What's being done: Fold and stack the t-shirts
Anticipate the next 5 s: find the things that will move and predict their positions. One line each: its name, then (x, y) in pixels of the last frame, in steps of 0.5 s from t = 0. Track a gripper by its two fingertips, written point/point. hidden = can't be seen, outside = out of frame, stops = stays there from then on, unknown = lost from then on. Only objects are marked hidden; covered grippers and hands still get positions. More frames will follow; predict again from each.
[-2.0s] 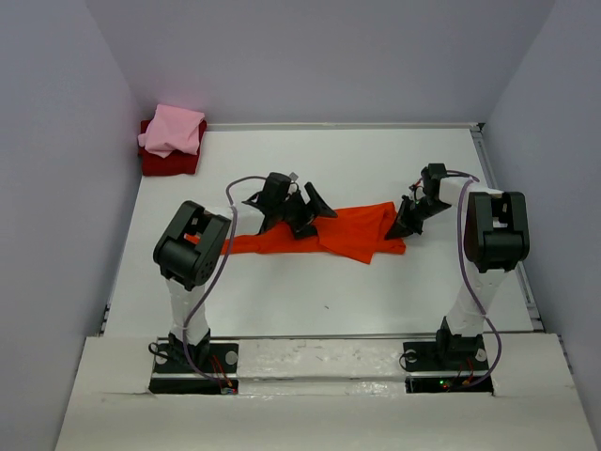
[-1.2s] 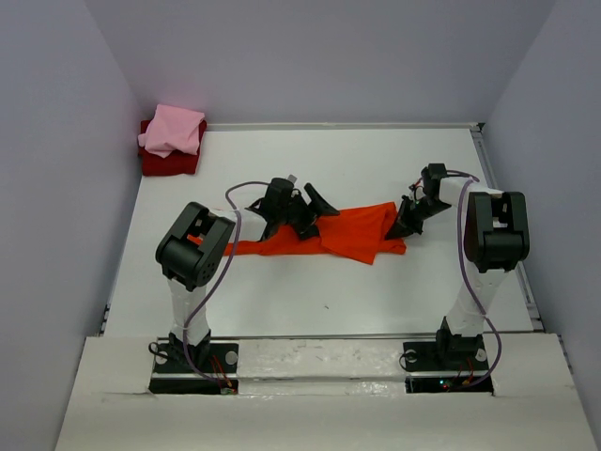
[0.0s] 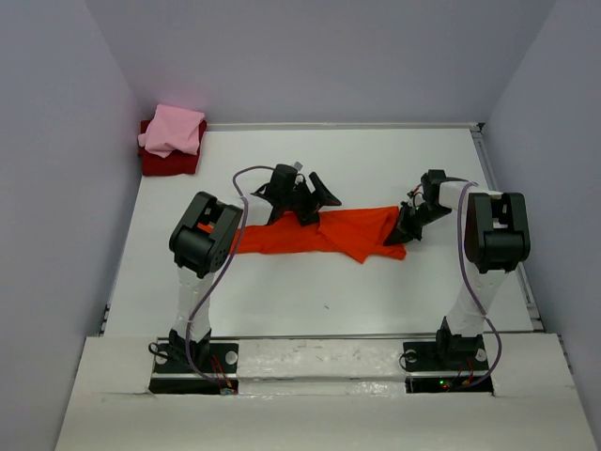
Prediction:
robot's left gripper: (324, 217)/(340, 203) (319, 222)/(336, 208) (310, 213)/(328, 199) (309, 229)/(321, 217) (318, 226)/(320, 224) (319, 234)/(319, 233) (320, 233)/(320, 233) (318, 229)/(318, 228) (316, 233)/(316, 233) stops
robot's right gripper: (387, 246)/(387, 246) (388, 244)/(388, 244) (390, 239)/(390, 239) (383, 224)/(392, 230) (385, 211)/(393, 218) (384, 194)/(396, 211) (381, 201)/(391, 217) (374, 208)/(382, 224) (366, 197)/(374, 212) (352, 195)/(360, 211) (353, 191)/(361, 206)

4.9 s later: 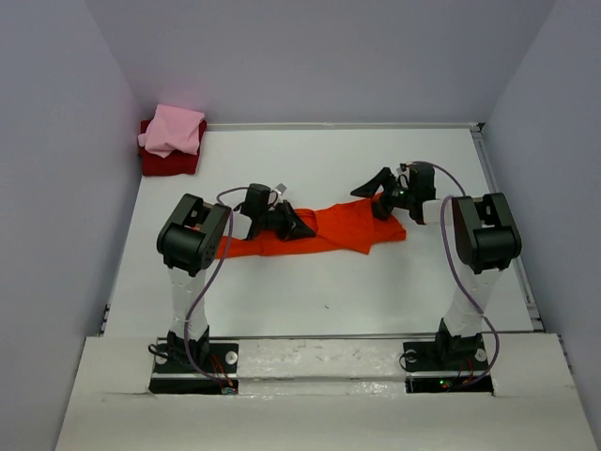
orange t-shirt: (302, 230) (299, 231) (297, 232) (297, 232) (296, 232) (295, 231) (295, 230) (294, 230) stops
robot's right gripper: (352, 192)/(360, 207) (366, 184)/(375, 200) (368, 187)/(376, 203) (369, 186)/(378, 201) (361, 202)/(370, 218) (351, 199)/(359, 214) (350, 193)/(358, 209) (345, 196)/(351, 209) (343, 200)/(343, 200) (346, 198)/(346, 198) (355, 197)/(355, 197)

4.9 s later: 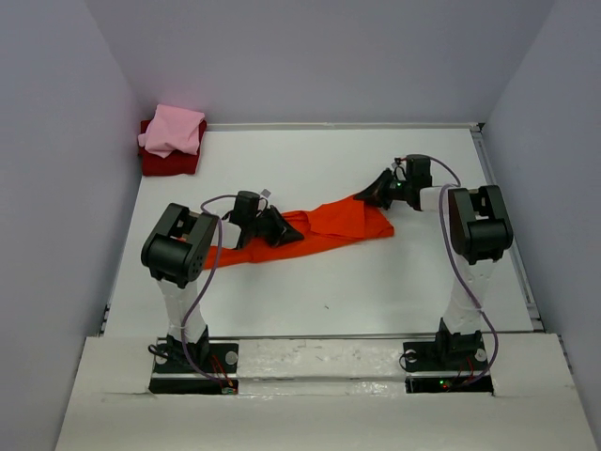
orange t-shirt: (290, 231) (289, 232) (289, 232) (289, 232) (288, 232) (287, 233) (289, 235) (289, 234) (288, 235) (284, 240) (282, 243)
robot's left gripper: (301, 236)/(301, 236) (300, 237)/(300, 237) (300, 238)/(300, 238) (302, 224)/(302, 224) (300, 221)/(300, 221) (300, 224)/(300, 224) (304, 229)/(305, 229) (305, 225)/(306, 225) (294, 232)/(295, 231) (285, 248)/(286, 248) (279, 251)/(280, 250)
robot's right gripper: (354, 197)/(354, 197) (354, 199)/(356, 202) (358, 189)/(368, 202) (371, 196)/(376, 202) (364, 218)/(369, 224) (365, 230)/(365, 230) (368, 237)/(368, 237) (371, 242)/(371, 242) (376, 240)/(376, 240) (371, 227)/(371, 227) (367, 202)/(367, 202)

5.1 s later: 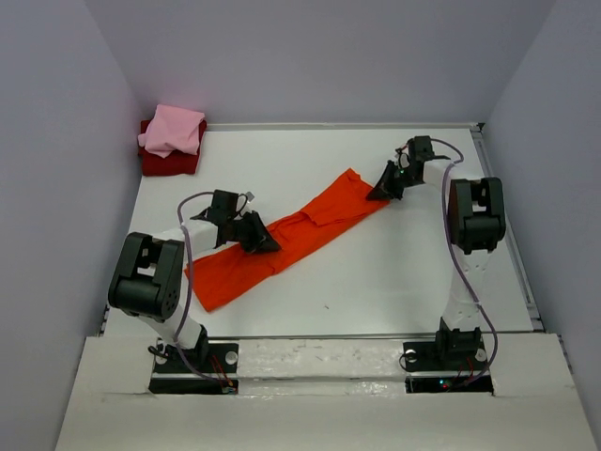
orange t-shirt: (283, 242) (283, 242) (283, 242) (283, 242) (283, 241) (290, 242) (303, 244) (315, 246) (325, 248) stops
robot's left gripper: (278, 247)/(279, 247) (263, 226)/(264, 225) (248, 246)/(248, 246) (242, 254)/(242, 254) (245, 271)/(245, 271) (267, 281)/(267, 281) (321, 292)/(321, 292) (339, 292)/(339, 292) (325, 223)/(325, 223) (319, 245)/(319, 245) (327, 236)/(327, 236)
robot's right gripper: (368, 197)/(368, 197) (374, 154)/(374, 154) (375, 197)/(375, 197) (371, 212)/(371, 212) (369, 210)/(369, 210) (362, 196)/(362, 196) (345, 181)/(345, 181) (336, 179)/(336, 179) (359, 167)/(359, 167) (354, 225)/(356, 227) (333, 237)/(335, 239)

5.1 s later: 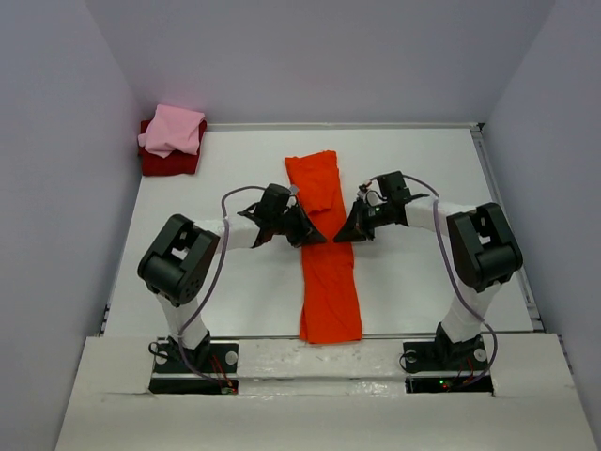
robot's left gripper: (326, 240)/(326, 240) (324, 234)/(324, 234) (316, 217)/(318, 216) (296, 196)/(311, 198) (294, 208)/(308, 215) (300, 214)/(311, 224) (308, 203)/(317, 212) (306, 202)/(316, 212) (307, 207)/(315, 215) stops
robot's right gripper: (333, 240)/(333, 240) (330, 255)/(330, 255) (330, 261)/(330, 261) stops

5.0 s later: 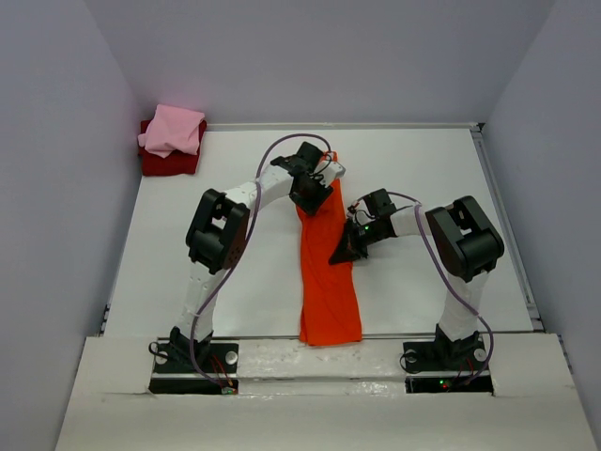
robot's left gripper: (308, 208)/(316, 215) (310, 211)/(310, 211) (302, 213)/(302, 213) (298, 212)/(298, 212) (288, 206)/(307, 221) (288, 186)/(311, 200) (281, 219)/(300, 213) (293, 256)/(307, 246) (288, 318)/(304, 306) (292, 336)/(311, 323) (307, 332)/(324, 319)
robot's right gripper: (330, 263)/(330, 263) (330, 263)/(330, 263) (330, 263)/(330, 263) (330, 263)/(330, 263) (330, 263)/(330, 263) (324, 246)/(324, 246) (339, 214)/(341, 215) (361, 255)/(370, 263) (368, 307)/(378, 318) (369, 320)/(379, 332) (363, 318)/(373, 330)

